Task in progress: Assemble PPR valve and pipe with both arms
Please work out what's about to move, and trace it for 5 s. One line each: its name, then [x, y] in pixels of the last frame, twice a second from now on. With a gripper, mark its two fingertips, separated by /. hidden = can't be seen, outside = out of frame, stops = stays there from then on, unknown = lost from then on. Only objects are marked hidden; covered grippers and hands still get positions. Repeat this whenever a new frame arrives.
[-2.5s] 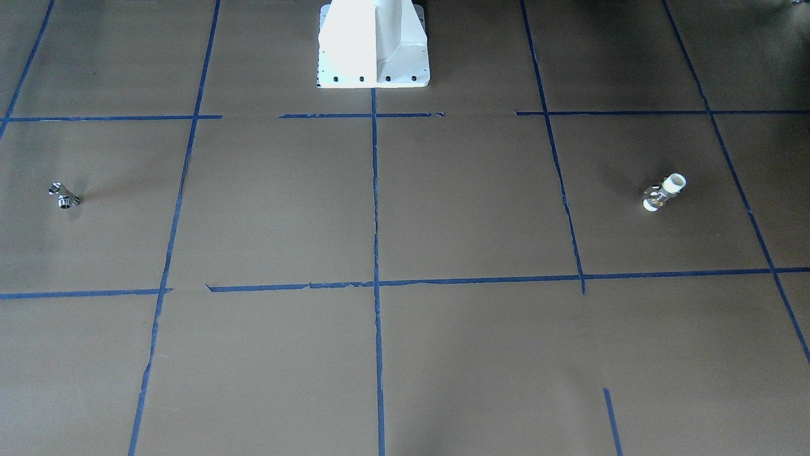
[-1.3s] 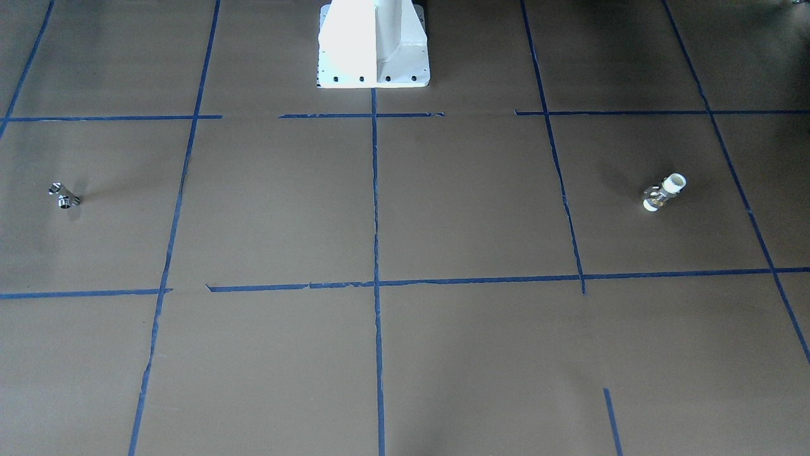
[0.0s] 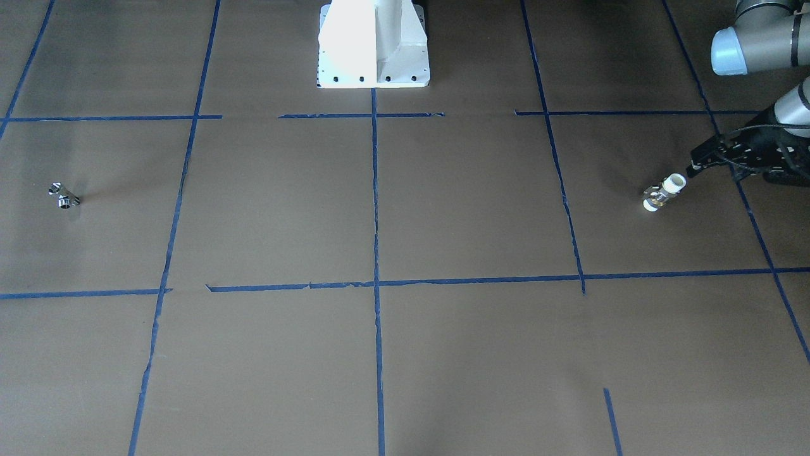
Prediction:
white PPR valve: [663, 193] [663, 193] [663, 193] [664, 193] [615, 185] [565, 178] [497, 185] [428, 193] [378, 200] [376, 202] [373, 205]
robot's left gripper: [731, 180]/[688, 175] [701, 182]/[660, 181] [694, 183]/[659, 183] [682, 185]/[666, 185] [668, 183]/[652, 183] [585, 168]/[568, 169] [468, 152]/[451, 152] [403, 175]/[385, 177] [386, 192]/[369, 195] stops

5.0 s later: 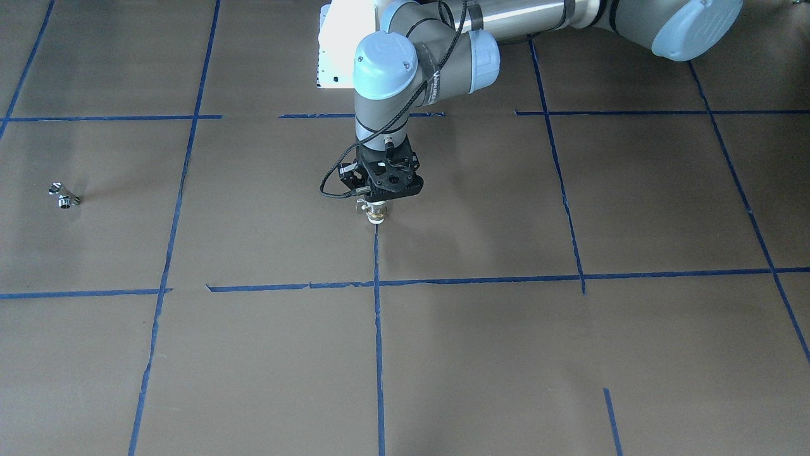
chrome pipe fitting: [65, 195] [65, 195] [65, 195] [65, 195] [65, 195] [65, 195] [65, 195] [67, 194] [69, 193] [182, 181] [301, 168]
robot's left gripper: [386, 195]/[369, 198] [390, 193]/[362, 198] [389, 183]/[350, 188] [414, 173]/[374, 176] [436, 172]/[396, 175] [450, 169]/[410, 172] [452, 168]/[412, 171] [453, 167]/[413, 170] [456, 163]/[416, 165] [482, 148]/[443, 149] [502, 148]/[463, 150]
robot's right gripper: outside outside outside [31, 164]/outside [77, 169]/[30, 177] [81, 175]/[36, 181] [86, 185]/[44, 191] [82, 192]/[55, 196] [82, 190]/[67, 193] [163, 182]/[149, 184] [313, 163]/[298, 163]

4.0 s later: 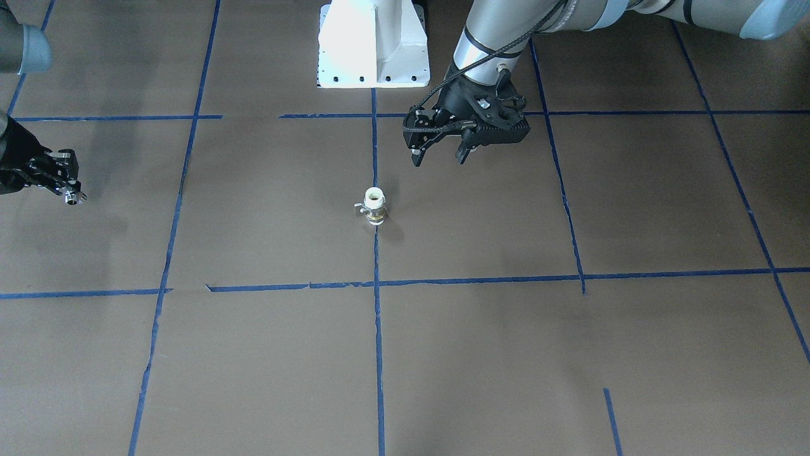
chrome pipe fitting: [70, 193] [189, 180] [308, 167] [363, 177] [379, 183] [376, 185] stops
robot's left gripper: [457, 163]/[417, 164] [484, 148]/[445, 148] [503, 148]/[464, 151] stops
robot's right gripper: [84, 189]/[69, 192] [172, 181]/[158, 183] [320, 164]/[305, 163] [390, 181]/[375, 177] [390, 179]/[376, 175] [383, 181]/[369, 176] stops

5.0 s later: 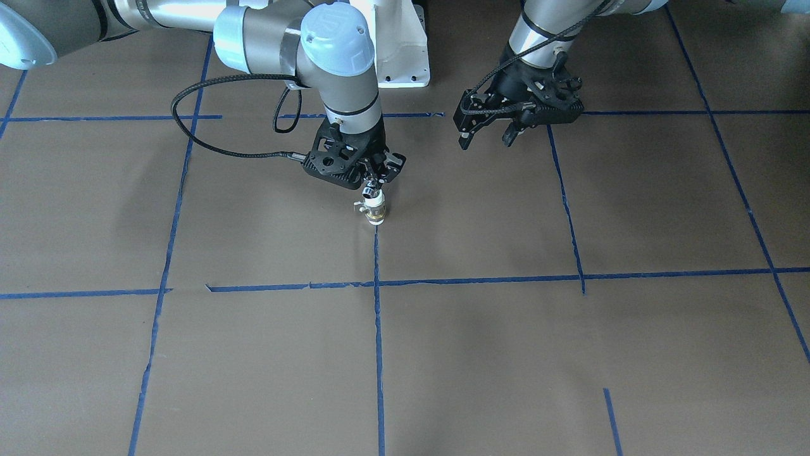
robot's left gripper: [502, 146]/[462, 149] [502, 145]/[462, 147] [503, 144]/[463, 146] [517, 147]/[477, 149] [574, 150]/[532, 149] [677, 146]/[633, 138] outside/[764, 132] outside outside stops
robot's right gripper: [380, 183]/[366, 178] [380, 184]/[363, 179] [392, 185]/[351, 171] [328, 161]/[283, 150] [188, 163]/[140, 156] [40, 162]/outside outside outside outside outside outside

